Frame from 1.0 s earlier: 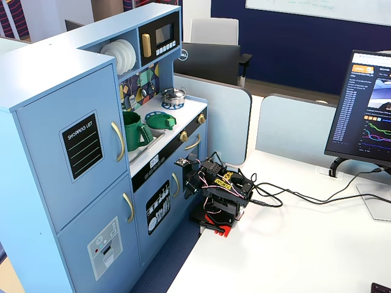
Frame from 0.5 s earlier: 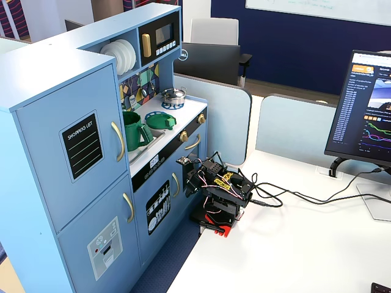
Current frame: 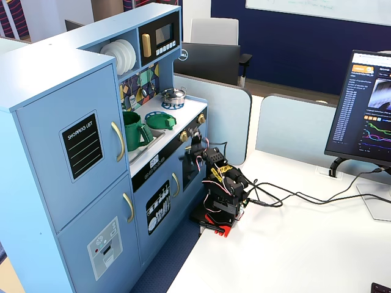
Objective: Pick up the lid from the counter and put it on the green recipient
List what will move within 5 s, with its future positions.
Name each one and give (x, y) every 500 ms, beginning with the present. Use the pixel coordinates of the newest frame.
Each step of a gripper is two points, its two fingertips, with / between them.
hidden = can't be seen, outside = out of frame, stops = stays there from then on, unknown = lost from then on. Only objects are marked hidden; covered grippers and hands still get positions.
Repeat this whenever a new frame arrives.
green lid: (161, 121) (161, 121) (161, 121) (160, 120) (154, 113) (139, 93) (128, 110) (127, 112) (129, 117) stops
black robot gripper: (179, 159)/(180, 157) (166, 133)/(167, 132) (159, 126)/(162, 124) (162, 123)/(166, 120) (157, 114)/(161, 110) (145, 95)/(150, 92) (133, 109)/(139, 105) (133, 110)/(138, 107) (131, 116)/(137, 112) (126, 118)/(141, 107) (151, 139)/(162, 127)

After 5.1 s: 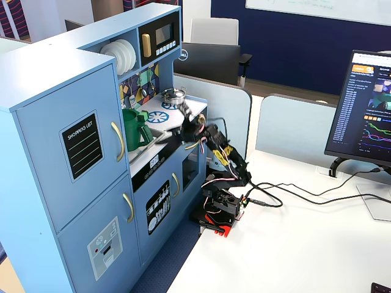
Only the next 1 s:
black robot gripper: (156, 143)/(166, 131) (173, 197)/(174, 194) (185, 200)/(185, 198)

